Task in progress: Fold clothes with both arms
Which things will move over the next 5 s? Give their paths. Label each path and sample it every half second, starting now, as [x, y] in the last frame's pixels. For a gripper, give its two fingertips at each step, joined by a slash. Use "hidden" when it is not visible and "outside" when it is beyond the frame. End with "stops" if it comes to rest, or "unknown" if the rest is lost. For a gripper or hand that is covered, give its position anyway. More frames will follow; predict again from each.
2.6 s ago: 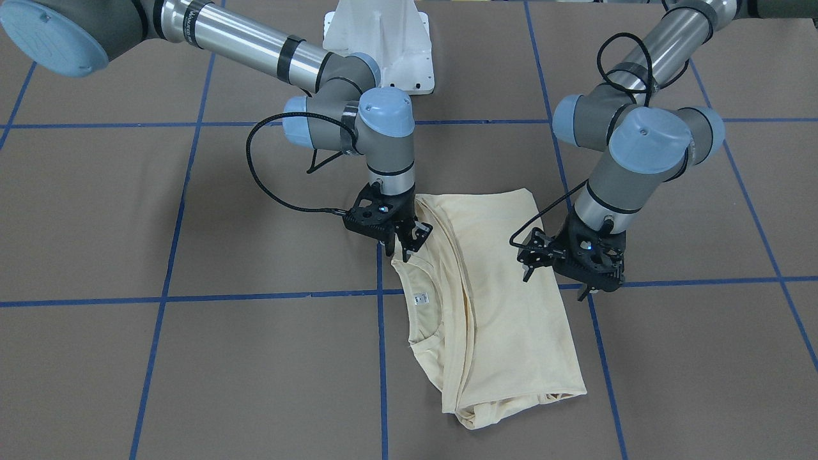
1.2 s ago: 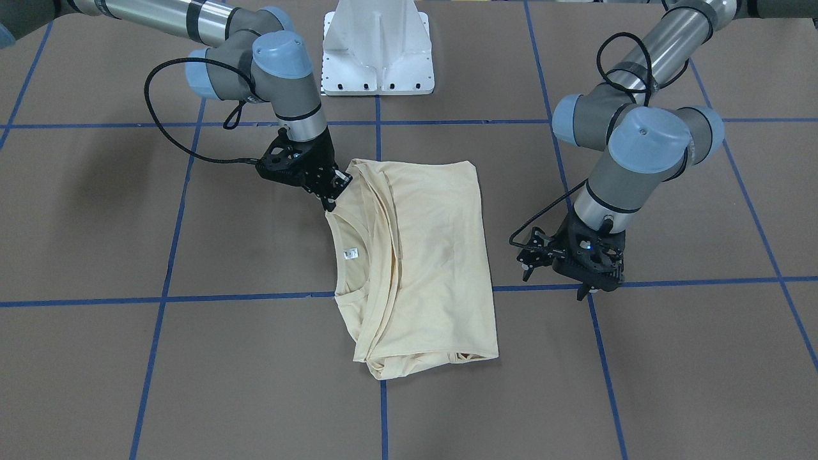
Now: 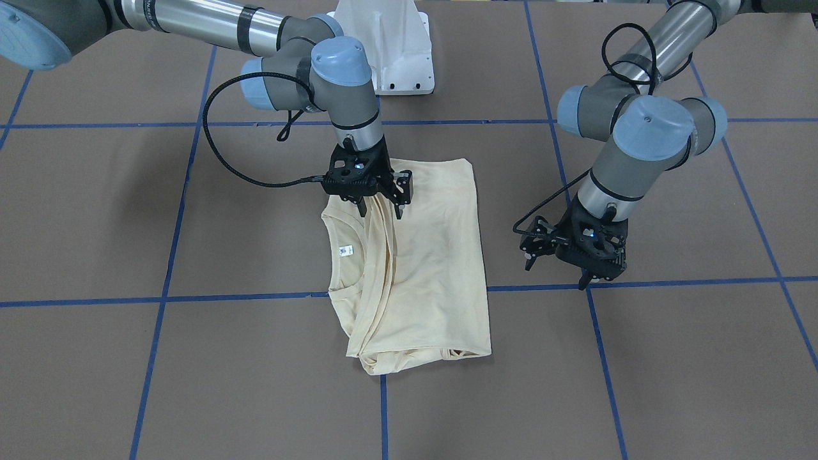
robot's left gripper: [578, 286]/[530, 268] [577, 286]/[529, 268] [577, 285]/[529, 267] [574, 284]/[526, 266] [540, 249]/[495, 234] [488, 176]/[449, 170] [473, 163]/[440, 160] [474, 166]/[444, 165] [471, 168]/[446, 167] [467, 170]/[449, 169] [456, 168]/[455, 168]
robot's right gripper: [398, 216]/[363, 214] [389, 218]/[376, 217] [375, 211]/[375, 211] [339, 204]/[339, 204] [329, 211]/[302, 210] [291, 186]/[250, 183] [289, 182]/[249, 178] [292, 180]/[252, 177] [294, 180]/[253, 176] [295, 179]/[254, 176] [309, 175]/[273, 169]

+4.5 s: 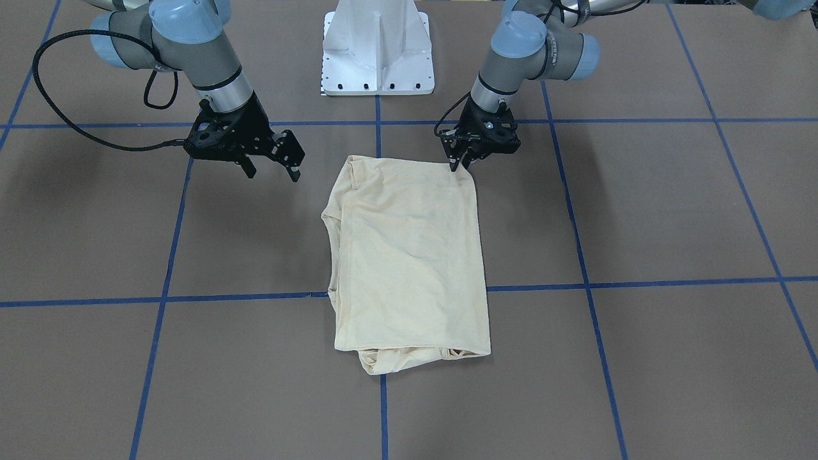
cream T-shirt: [408, 263] [408, 263] [408, 263] [408, 263] [408, 263] [407, 262] [406, 260] [405, 259] [397, 219] [386, 139] [391, 164]
robot's left gripper: [466, 170]/[449, 169] [456, 168]/[455, 168] [455, 167]/[454, 167] [455, 167]/[454, 167] [454, 167]/[454, 167] [454, 167]/[453, 167] [454, 166]/[453, 166] [451, 162]/[450, 162] [435, 117]/[434, 117] [441, 43]/[440, 43] [443, 125]/[442, 125]
robot's right gripper: [295, 179]/[255, 176] [310, 174]/[274, 168] [339, 174]/[313, 161] [359, 175]/[336, 163] [360, 174]/[339, 162] [357, 171]/[340, 162] [354, 169]/[346, 166] [353, 164]/[352, 163] [336, 121]/[335, 121] [312, 61]/[311, 61] [333, 120]/[332, 119]

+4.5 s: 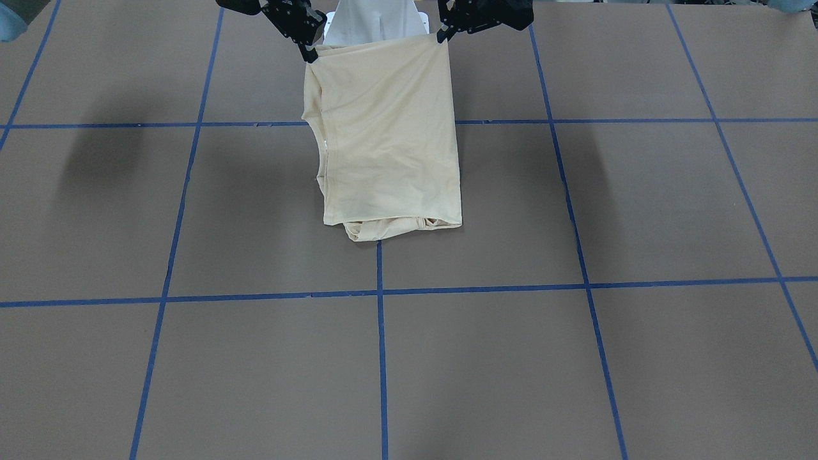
cream T-shirt: [386, 137] [391, 165] [395, 191] [396, 197] [397, 203] stops
robot's left gripper: [441, 44]/[440, 44] [443, 127]/[442, 127] [463, 188]/[462, 188] [461, 209]/[460, 209] [471, 228]/[457, 227] [511, 210]/[464, 198] [604, 198]/[556, 178] [787, 190]/[729, 168] outside outside outside
robot's right gripper: [312, 62]/[311, 62] [333, 122]/[332, 121] [345, 175]/[344, 175] [344, 198]/[343, 198] [340, 215]/[324, 210] [322, 221]/[280, 207] [204, 206]/[153, 198] [12, 176]/outside outside outside outside

